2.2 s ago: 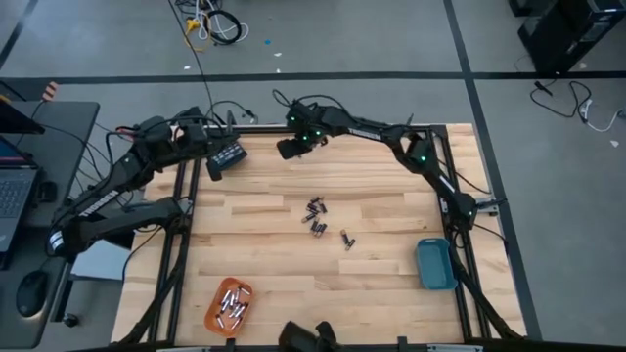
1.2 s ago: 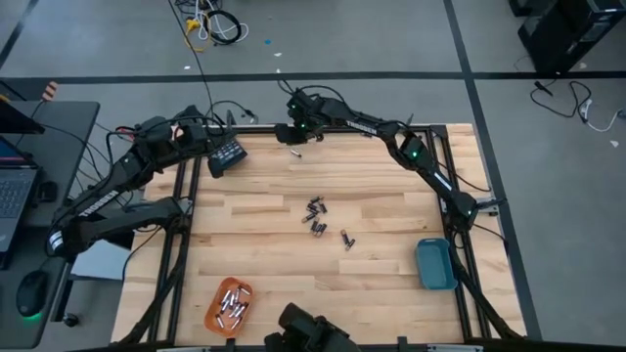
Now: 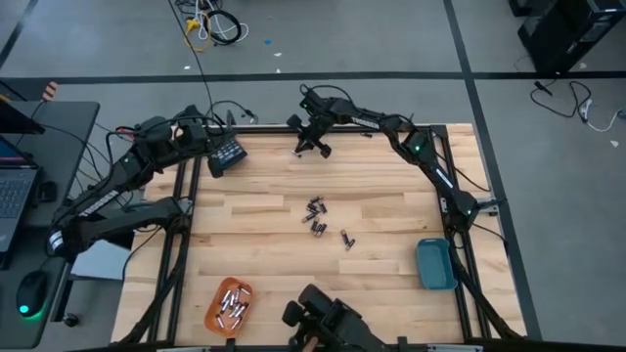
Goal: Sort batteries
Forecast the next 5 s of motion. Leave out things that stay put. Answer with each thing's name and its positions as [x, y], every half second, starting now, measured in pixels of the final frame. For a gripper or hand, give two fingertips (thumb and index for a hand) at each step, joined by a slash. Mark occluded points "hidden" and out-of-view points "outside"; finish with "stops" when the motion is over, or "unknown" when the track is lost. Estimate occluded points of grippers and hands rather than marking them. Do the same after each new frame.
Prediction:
silver battery: [295, 153] [296, 153] [297, 153] [297, 154] [297, 153] [297, 153] [295, 152] [286, 150] [277, 147] hidden hidden
human hand: [305, 349]/[316, 338] [303, 347]/[313, 334] [301, 345]/[309, 329] [299, 342]/[306, 325] [284, 335]/[291, 315] [272, 319]/[279, 306] [268, 326]/[275, 311] [269, 342]/[277, 325] [291, 350]/[299, 339] outside outside
robot's left gripper: [237, 131]/[237, 131] [236, 128]/[236, 128] [236, 125]/[236, 125] [241, 129]/[241, 129] [247, 122]/[247, 122] [244, 122]/[244, 122] [244, 123]/[244, 123] [244, 124]/[244, 124] [251, 135]/[251, 135] [258, 145]/[258, 145] [262, 139]/[262, 140]
robot's right gripper: [295, 152]/[295, 152] [298, 150]/[298, 150] [299, 151]/[299, 151] [292, 153]/[292, 153] [295, 155]/[295, 155] [300, 152]/[300, 152] [302, 154]/[302, 154] [291, 138]/[291, 138] [288, 144]/[288, 145] [328, 145]/[328, 145] [339, 165]/[339, 165]

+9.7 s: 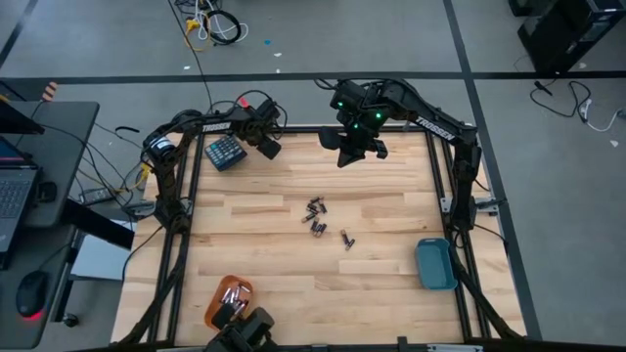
robot's left gripper: [257, 141]/[263, 145] [277, 139]/[283, 144] [272, 144]/[277, 149] [264, 135]/[270, 140] [261, 139]/[267, 144] [261, 140]/[267, 145] [260, 141]/[265, 146] [260, 143]/[266, 148] [263, 145]/[268, 150] [266, 147]/[266, 147] [269, 150]/[269, 151]

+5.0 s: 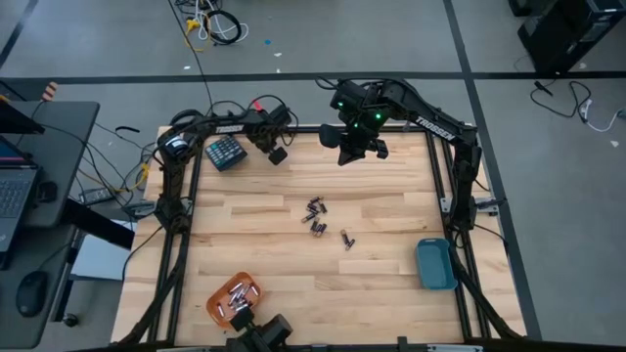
robot's left gripper: [269, 150]/[269, 151] [269, 149]/[269, 149] [271, 152]/[271, 153] [261, 155]/[262, 155] [235, 230]/[235, 231] [227, 285]/[227, 286] [235, 290]/[235, 291] [235, 293]/[235, 294] [236, 292]/[236, 293] [237, 287]/[237, 295] [246, 266]/[246, 274]
robot's right gripper: [339, 166]/[339, 166] [340, 163]/[340, 163] [340, 163]/[340, 163] [342, 155]/[342, 155] [343, 154]/[343, 154] [342, 156]/[342, 156] [341, 158]/[341, 158] [340, 165]/[340, 165] [339, 165]/[340, 165] [339, 165]/[340, 165] [345, 168]/[345, 168]

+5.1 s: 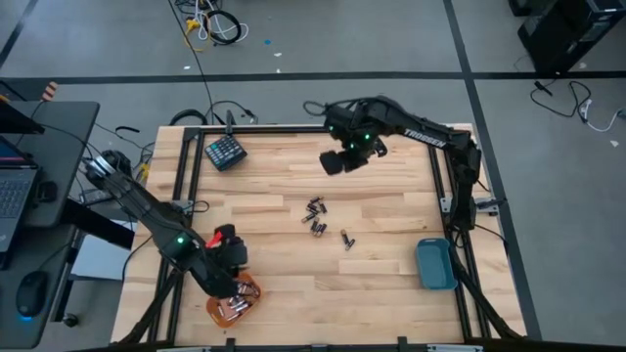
robot's left gripper: [247, 259]/[248, 268] [254, 210]/[256, 218] [255, 187]/[257, 195] [254, 177]/[256, 185] [252, 171]/[255, 178] [249, 161]/[252, 168] [249, 152]/[253, 159] [264, 164]/[266, 171] [282, 190]/[283, 198] [283, 197]/[284, 205] [283, 196]/[284, 204]
robot's right gripper: [346, 173]/[346, 173] [362, 201]/[362, 201] [365, 207]/[365, 207] [326, 193]/[326, 193] [377, 202]/[377, 202] [349, 205]/[349, 205] [323, 197]/[323, 197] [329, 187]/[330, 184] [340, 208]/[342, 202] [337, 228]/[339, 222] [344, 241]/[347, 233]

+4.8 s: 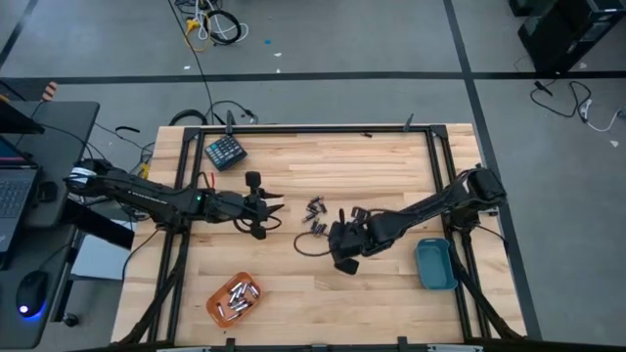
robot's right gripper: [341, 242]/[343, 235] [342, 235]/[348, 227] [340, 238]/[347, 231] [338, 235]/[345, 228] [338, 235]/[345, 228] [338, 236]/[345, 229] [339, 234]/[344, 229] [339, 227]/[339, 227] [335, 226]/[335, 226] [331, 247]/[336, 238] [333, 247]/[337, 239]

